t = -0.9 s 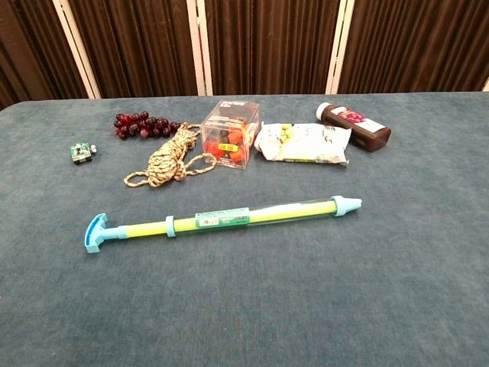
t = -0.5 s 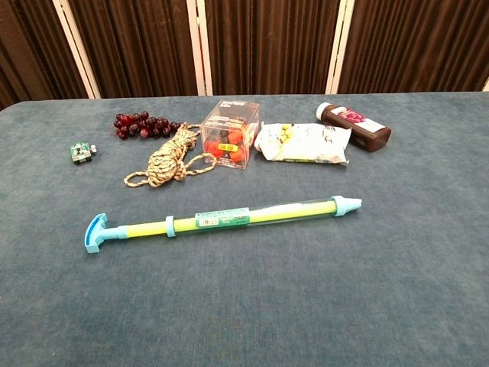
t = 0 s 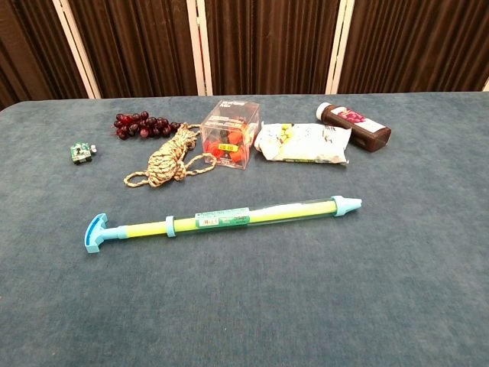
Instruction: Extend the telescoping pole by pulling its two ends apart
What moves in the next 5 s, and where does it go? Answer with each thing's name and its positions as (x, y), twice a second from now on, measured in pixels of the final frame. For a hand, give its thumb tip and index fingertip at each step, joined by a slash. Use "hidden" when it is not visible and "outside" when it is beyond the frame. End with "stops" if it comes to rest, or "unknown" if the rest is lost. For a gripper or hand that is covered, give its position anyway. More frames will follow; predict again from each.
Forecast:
yellow and blue telescoping pole: (224, 218) (224, 218) (224, 218) (224, 218) (224, 218) (229, 212) (248, 199) (288, 189) (299, 192) stops
left robot hand: outside outside outside outside outside outside outside outside (61, 161)/(68, 131) (131, 193)/(133, 166) (171, 215)/(166, 192)
right robot hand: outside (452, 223)/(445, 188) (379, 229)/(374, 197) (334, 212)/(331, 193) (331, 218)/(326, 198) (335, 214)/(331, 195) (352, 199)/(349, 180) (394, 181)/(388, 161) (408, 183)/(401, 164) (410, 182)/(403, 163) (411, 181)/(404, 162)

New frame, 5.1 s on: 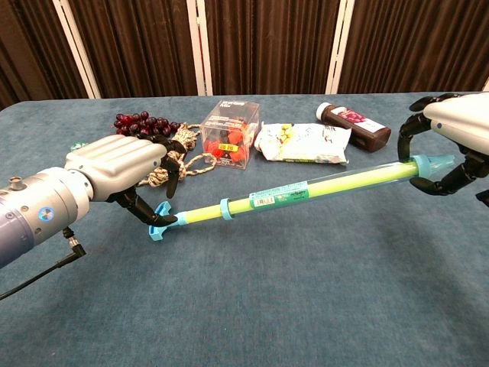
yellow and blue telescoping pole: (302, 190) (300, 192) (301, 192) (303, 190) (306, 180) (310, 171) (316, 160) (318, 156) (320, 151) (345, 160) (346, 209)
left robot hand: (176, 219)/(170, 196) (184, 224)/(174, 205) (189, 227)/(179, 211) (192, 224)/(179, 212) (178, 216)/(163, 202) (150, 211)/(134, 196) (117, 207)/(102, 193) (100, 213)/(84, 197) (94, 210)/(78, 196) (88, 245)/(132, 157) (65, 241)/(102, 146)
right robot hand: (411, 180)/(404, 161) (409, 182)/(402, 163) (410, 182)/(404, 162) (415, 180)/(409, 160) (434, 169)/(426, 149) (468, 156)/(460, 138) outside outside outside outside outside

